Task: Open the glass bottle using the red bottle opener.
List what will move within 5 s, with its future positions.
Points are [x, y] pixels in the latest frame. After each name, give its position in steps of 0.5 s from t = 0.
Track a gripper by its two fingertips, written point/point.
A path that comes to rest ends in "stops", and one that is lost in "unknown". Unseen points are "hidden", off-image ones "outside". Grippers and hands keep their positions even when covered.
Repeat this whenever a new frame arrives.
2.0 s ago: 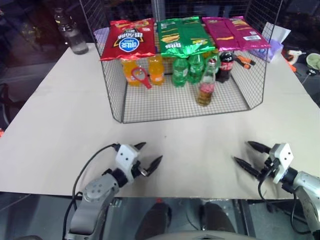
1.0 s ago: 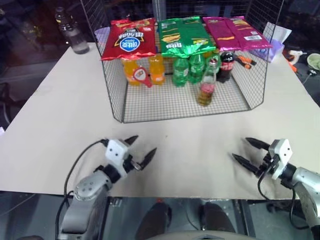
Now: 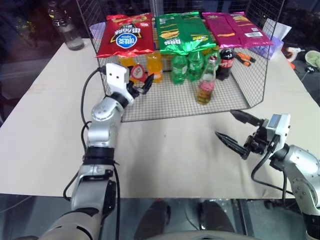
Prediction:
red bottle opener: [140, 74] [142, 71] [155, 80] [194, 116] [199, 129] [200, 130] [203, 130] [209, 128] [216, 126] [219, 125] [222, 125]
left gripper: [133, 67]/[154, 74] [139, 71]/[145, 71] [154, 80]/[158, 80] [193, 115]/[197, 116] [199, 127]/[202, 128] [200, 127]/[203, 129] [199, 120]/[205, 123] [197, 102]/[208, 108] [194, 84]/[211, 93] [198, 76]/[215, 85] [201, 75]/[217, 82]
right gripper: [215, 132]/[230, 110] [216, 131]/[231, 110] [214, 128]/[229, 109] [190, 138]/[205, 121] [190, 144]/[204, 126] [195, 142]/[203, 132] [198, 139]/[203, 133] [204, 136]/[209, 132] [210, 134]/[215, 130] [214, 133]/[218, 129] [216, 132]/[220, 129]

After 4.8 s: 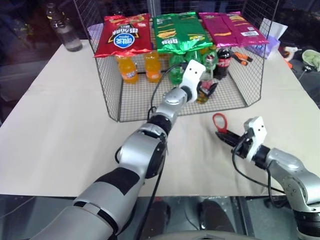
red bottle opener: [221, 125] [223, 125] [223, 125] [222, 125] [220, 122] [218, 120] [215, 115] [210, 106] [205, 97] [205, 91] [196, 91]
glass bottle with amber drink: [205, 83] [204, 81] [203, 81] [199, 79] [187, 91] [175, 103] [172, 110] [173, 112] [175, 114] stops
red metal bottle cap: [210, 58] [208, 57] [205, 56] [198, 56] [185, 68] [172, 81] [168, 88] [172, 91] [175, 93] stops
left gripper: [201, 75]/[218, 83] [200, 75]/[214, 81] [197, 75]/[211, 80] [193, 74]/[208, 79] [181, 85]/[197, 92] [169, 96]/[185, 104] [166, 100]/[183, 110] [169, 97]/[188, 109] [171, 94]/[193, 107] [174, 96]/[192, 105] [175, 97]/[192, 104]
right gripper: [215, 133]/[219, 129] [217, 132]/[221, 129] [217, 132]/[221, 129] [216, 132]/[221, 129] [214, 129]/[219, 126] [212, 127]/[217, 124] [210, 122]/[214, 119] [205, 113]/[210, 110] [200, 104]/[205, 101] [201, 98]/[206, 95] [196, 95]/[198, 90]

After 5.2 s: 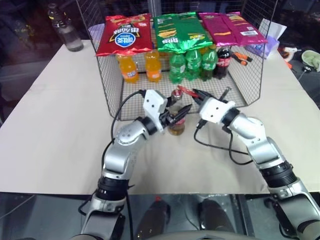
red bottle opener: [189, 92] [186, 94] [183, 97] [179, 95] [180, 97] [182, 93] [186, 91] [193, 94] [199, 101] [205, 118] [206, 136]
red metal bottle cap: [177, 94] [176, 95] [174, 97] [170, 97] [171, 97] [177, 95] [182, 93] [183, 93] hidden hidden hidden
right gripper: [191, 95]/[193, 89] [189, 96]/[189, 89] [186, 99]/[186, 92] [182, 98]/[182, 91] [183, 97]/[182, 90] [187, 91]/[184, 84] [191, 90]/[188, 83] [195, 97]/[195, 90] [199, 105]/[201, 100] [203, 125]/[207, 119] [201, 140]/[209, 127]

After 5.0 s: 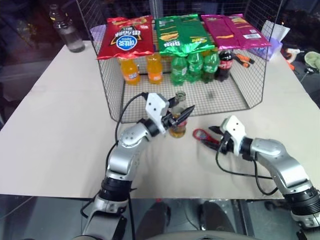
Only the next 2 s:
left gripper: [178, 97]/[195, 106] [178, 97]/[195, 106] [175, 98]/[197, 112] [162, 106]/[177, 123] [134, 140]/[150, 155]
right gripper: [201, 140]/[209, 127] [201, 136]/[209, 123] [201, 136]/[209, 123] [210, 135]/[221, 124] [233, 158]/[246, 140]

